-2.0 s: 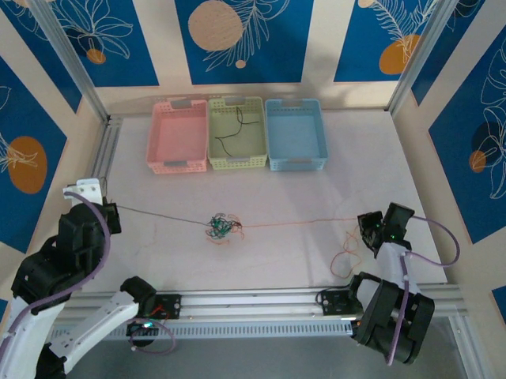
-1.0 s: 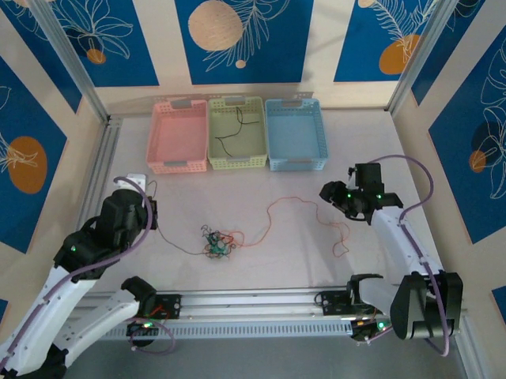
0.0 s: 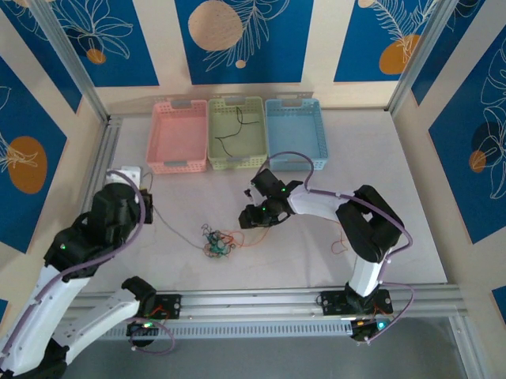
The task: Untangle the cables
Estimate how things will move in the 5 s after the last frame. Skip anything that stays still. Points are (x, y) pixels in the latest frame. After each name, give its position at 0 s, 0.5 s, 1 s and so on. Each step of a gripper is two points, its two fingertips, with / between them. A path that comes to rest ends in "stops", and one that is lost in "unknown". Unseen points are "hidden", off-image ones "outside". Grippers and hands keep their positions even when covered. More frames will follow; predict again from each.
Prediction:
orange cable: (292, 226) (265, 238) (265, 239) (279, 232) (293, 224) (310, 217) (334, 214) (338, 210) (338, 216) (339, 223) (339, 223)
orange cable: (224, 242) (195, 235) (195, 235) (216, 225) (238, 215) (239, 216) (179, 248) stops
black cable: (179, 221) (166, 204) (166, 204) (174, 201) (183, 198) (181, 200) (150, 218) (162, 215) (165, 216) (168, 216) (169, 216)
black cable: (215, 240) (187, 223) (187, 223) (208, 216) (229, 209) (231, 210) (171, 236) stops
green cable: (217, 246) (184, 227) (184, 227) (206, 219) (228, 210) (230, 210) (170, 240) stops
robot's left gripper: (140, 189)/(141, 189) (138, 170)/(138, 171) (136, 170)/(136, 170) (134, 173)/(135, 173) (133, 175)/(134, 175) (124, 186)/(125, 187) (121, 189)/(122, 189) (152, 196)/(153, 196) (160, 199)/(160, 199) (163, 199)/(164, 199) (166, 201)/(166, 201)
robot's right gripper: (242, 226)/(251, 225) (226, 228)/(235, 228) (211, 241)/(220, 240) (203, 261)/(210, 259) (221, 251)/(221, 251) (298, 204)/(299, 204) (316, 207)/(316, 208) (335, 192)/(336, 192) (343, 218)/(352, 227) (345, 226)/(360, 244) (336, 230)/(354, 249)

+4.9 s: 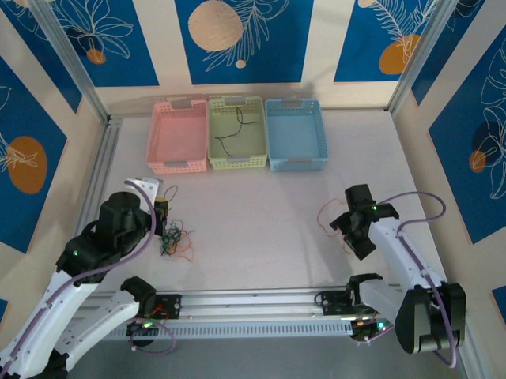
orange cable: (339, 223) (339, 223) (327, 187) (312, 139) (298, 126) (291, 137) stops
orange cable: (181, 246) (181, 246) (181, 246) (181, 246) (181, 246) (181, 246) (184, 246) (199, 241) (225, 224) (236, 216) (235, 217)
black cable: (168, 216) (170, 217) (169, 217) (168, 217) (168, 216) (169, 216) (190, 214) (223, 209) (221, 210) (219, 216) (218, 220)
black cable: (171, 238) (171, 238) (171, 238) (171, 238) (171, 238) (171, 238) (179, 237) (203, 235) (228, 228) (240, 225) (239, 226)
green cable: (169, 240) (169, 240) (169, 240) (169, 240) (169, 240) (169, 240) (177, 238) (201, 233) (231, 228) (244, 225) (243, 226)
robot's left gripper: (165, 200)/(165, 200) (168, 201)/(169, 201) (163, 199)/(164, 199) (161, 198)/(162, 198) (161, 198)/(161, 198) (161, 198)/(162, 198) (193, 196)/(194, 196) (257, 169)/(258, 169) (223, 184)/(223, 184) (194, 217)/(194, 217) (192, 218)/(193, 218)
robot's right gripper: (339, 230)/(357, 250) (331, 232)/(343, 242) (333, 195)/(334, 196) (319, 113)/(319, 113) (293, 120)/(296, 122) (287, 121)/(299, 128) (274, 185)/(281, 186) (295, 171)/(300, 173) (280, 183)/(286, 185) (259, 207)/(267, 210) (242, 212)/(252, 212)

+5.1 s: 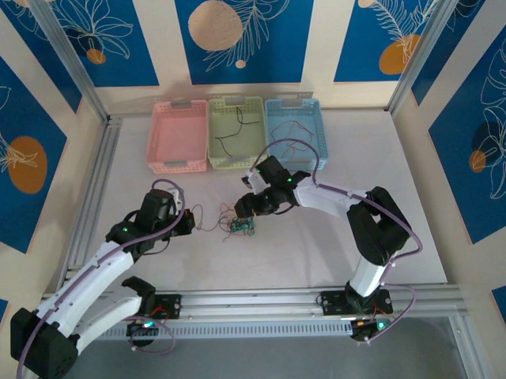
orange cable: (235, 217) (235, 217) (244, 209) (246, 208) hidden hidden hidden hidden (228, 212) (195, 208) (178, 203)
black cable: (218, 220) (219, 220) (239, 209) (242, 217) (243, 219) (245, 219) (250, 215) (260, 207) (276, 199) (293, 200) (296, 207)
black cable: (239, 226) (239, 226) (245, 213) (251, 212) (254, 212) (256, 212) (260, 210) (269, 206) (281, 200) (292, 201) (274, 205)
green cable: (243, 226) (243, 226) (250, 211) (252, 213) (254, 213) (256, 213) (260, 211) (268, 206) (281, 202) (290, 204) (278, 210)
robot's left gripper: (192, 218)/(193, 218) (189, 219)/(194, 219) (186, 210)/(203, 208) (224, 217)/(237, 219) (248, 218)/(261, 221) (251, 219)/(258, 220) (248, 218)/(248, 218) (227, 223)/(227, 223) (189, 217)/(190, 217) (144, 207)/(145, 207) (112, 199)/(113, 199)
robot's right gripper: (237, 214)/(248, 212) (241, 216)/(242, 216) (246, 198)/(247, 198) (247, 201)/(247, 201) (249, 202)/(249, 202) (251, 203)/(251, 204) (259, 197)/(259, 197) (279, 187)/(279, 187) (296, 186)/(296, 187) (316, 193)/(316, 193) (329, 200)/(329, 200)

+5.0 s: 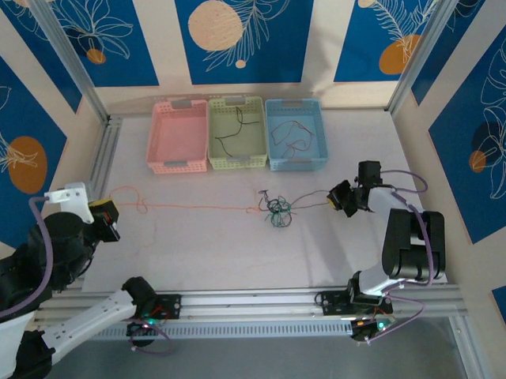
orange cable: (178, 203) (138, 208) (124, 214) (149, 214) (158, 216) (161, 218) (163, 219) (199, 213) (270, 198) (257, 219) (251, 230)
black cable: (296, 207) (323, 206) (324, 204) (289, 170) (262, 138) (247, 135) (234, 139) stops
black cable: (274, 205) (243, 228) (179, 246) (165, 249) stops
green cable: (278, 210) (235, 226) (178, 244) (166, 248) stops
robot's left gripper: (112, 199)/(112, 199) (74, 194)/(75, 194) (86, 191)/(86, 191) (132, 189)/(133, 189) (143, 199)/(144, 199) (145, 203)/(145, 203) (153, 204)/(153, 204) (200, 191)/(201, 191) (235, 176)/(236, 176) (217, 222)/(217, 222) (214, 227)/(214, 228)
robot's right gripper: (329, 200)/(329, 200) (349, 199)/(349, 199) (345, 199)/(345, 200) (303, 155)/(303, 155) (271, 107)/(272, 107) (244, 96)/(244, 96) (241, 127)/(251, 130) (269, 155)/(277, 156) (292, 174)/(299, 176) (278, 189)/(288, 193) (271, 208)/(283, 211)

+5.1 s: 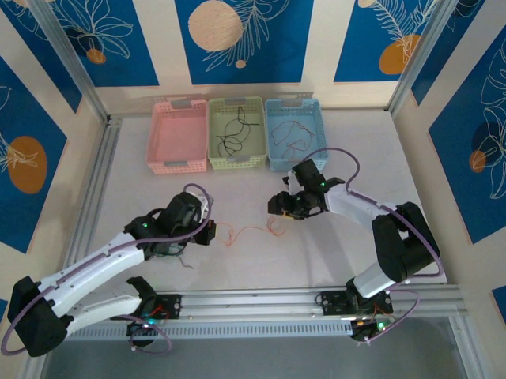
orange cable: (251, 231) (251, 233) (252, 233) (253, 233) (252, 226) (265, 183) (293, 118) (294, 106) (292, 127) (295, 132) (294, 131)
robot's left gripper: (214, 228)/(214, 228) (215, 230)/(215, 230) (215, 229)/(215, 230) (215, 228)/(216, 228) (215, 228)/(216, 228) (207, 226)/(224, 228) (199, 226)/(219, 228) (192, 229)/(212, 231) (189, 230)/(210, 231) (161, 234)/(184, 228) (154, 247)/(177, 238)
robot's right gripper: (269, 212)/(281, 214) (257, 236)/(269, 234) (261, 234)/(261, 234) (253, 228)/(264, 226) (255, 237)/(256, 237) (264, 159)/(265, 159) (296, 78)/(296, 78) (298, 76)/(298, 76) (289, 105)/(293, 109) (286, 116)/(296, 122) (271, 157)/(281, 160)

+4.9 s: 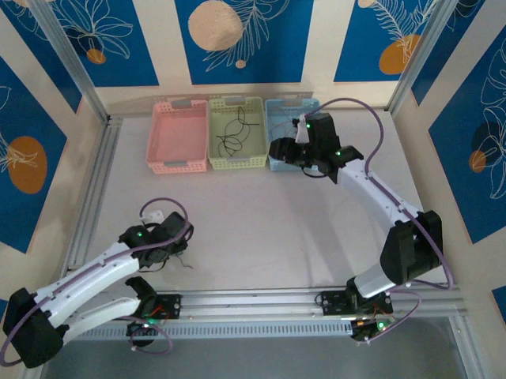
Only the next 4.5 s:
black cable: (165, 249) (174, 248) (209, 244) (236, 240) stops
green cable: (166, 248) (179, 246) (214, 243) (239, 242) stops
robot's left gripper: (153, 246)/(176, 237) (168, 243)/(179, 238) (211, 235)/(213, 235) (223, 231)/(239, 230) (211, 233)/(226, 232) (203, 230)/(219, 230) (199, 233)/(214, 232) (200, 236)/(215, 236) (201, 237)/(216, 236) (206, 238)/(220, 237)
robot's right gripper: (271, 149)/(282, 152) (274, 184)/(284, 186) (274, 184)/(284, 186) (270, 190)/(280, 193) (249, 210)/(257, 212) (235, 219)/(243, 221) (231, 222)/(236, 222) (236, 222)/(246, 222) (238, 230)/(245, 230) (234, 222)/(234, 222)

